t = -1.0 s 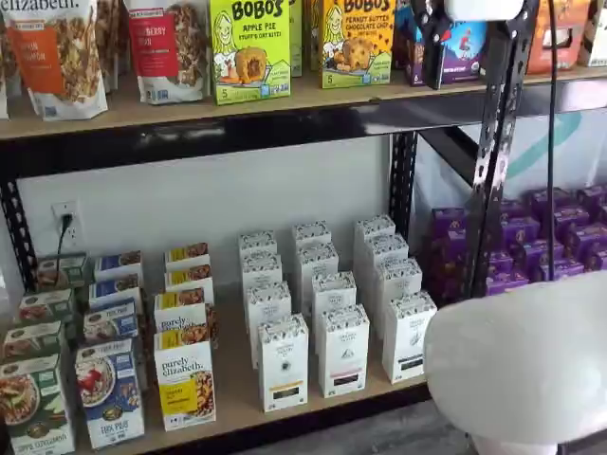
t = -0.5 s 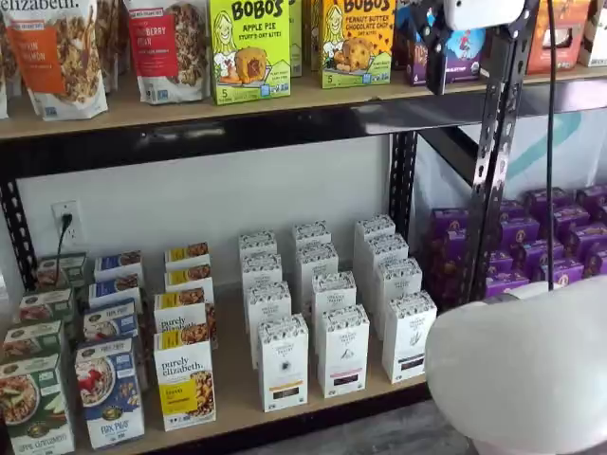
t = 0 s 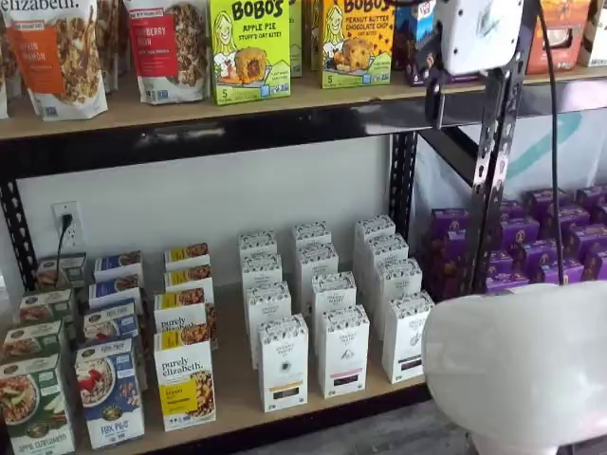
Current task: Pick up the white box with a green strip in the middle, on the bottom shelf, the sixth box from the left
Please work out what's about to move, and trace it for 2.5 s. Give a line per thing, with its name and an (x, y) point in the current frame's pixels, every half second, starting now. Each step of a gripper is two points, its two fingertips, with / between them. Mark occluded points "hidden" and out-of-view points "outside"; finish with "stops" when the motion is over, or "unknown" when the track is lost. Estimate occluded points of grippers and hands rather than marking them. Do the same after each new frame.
gripper: (435, 121)/(488, 111) (430, 175)/(478, 165) (423, 230)/(467, 219) (414, 279)/(455, 266) (399, 311)/(437, 299) (392, 330)/(428, 319)

